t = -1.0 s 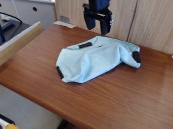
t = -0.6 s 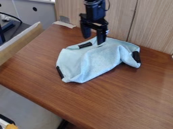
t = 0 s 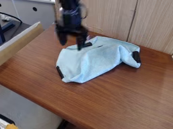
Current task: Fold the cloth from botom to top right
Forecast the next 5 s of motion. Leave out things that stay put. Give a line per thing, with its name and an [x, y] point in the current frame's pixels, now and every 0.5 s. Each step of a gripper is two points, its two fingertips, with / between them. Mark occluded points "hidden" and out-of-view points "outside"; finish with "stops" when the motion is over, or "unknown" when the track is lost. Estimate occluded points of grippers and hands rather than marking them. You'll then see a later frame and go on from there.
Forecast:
light blue cloth: [96, 58] [96, 58] [96, 58] [94, 59] [90, 60] [87, 61] [92, 59] [96, 55] [101, 53] [106, 53] [105, 54]
black robot gripper: [63, 45]/[79, 50] [49, 61]/[66, 65] [49, 68]/[63, 72] [50, 71]/[58, 74] [46, 74]/[50, 76] [40, 69]/[42, 69] [53, 53]/[56, 54] [83, 44]/[85, 45] [105, 49]/[108, 50] [112, 55]/[115, 57] [107, 53]/[116, 58]

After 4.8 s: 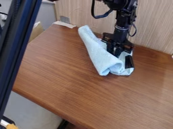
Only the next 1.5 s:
light blue cloth: [106, 53] [103, 55] [101, 57] [100, 58]
black robot gripper: [109, 54]/[115, 58] [105, 51]/[117, 57] [100, 44]/[116, 51] [96, 34]/[113, 41]

